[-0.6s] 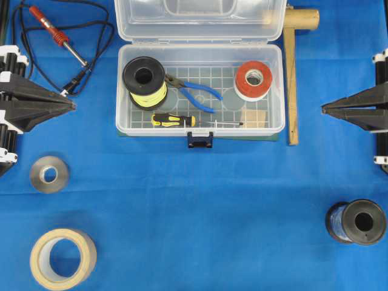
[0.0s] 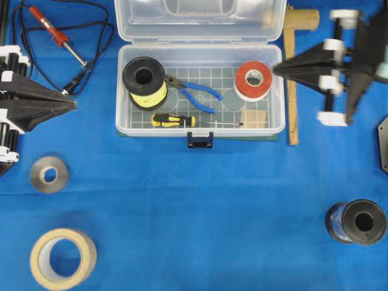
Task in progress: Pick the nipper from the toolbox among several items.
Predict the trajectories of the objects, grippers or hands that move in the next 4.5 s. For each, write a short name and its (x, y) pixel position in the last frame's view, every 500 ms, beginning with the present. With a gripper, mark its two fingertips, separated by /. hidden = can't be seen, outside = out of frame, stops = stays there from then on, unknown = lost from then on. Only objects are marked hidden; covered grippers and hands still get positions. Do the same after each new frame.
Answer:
blue-handled nipper pliers: (193, 93) (193, 93) (193, 93) (194, 89) (198, 75) (209, 97) (201, 156) (197, 190) stops
robot's right gripper: (275, 74)/(276, 68) (215, 76)/(224, 42) (200, 92)/(208, 64) (197, 88)/(199, 80) (204, 57)/(207, 48) (211, 108)/(212, 97) (203, 190)/(204, 181) (208, 189)/(209, 180) (214, 176)/(218, 135) (288, 140)/(290, 92)

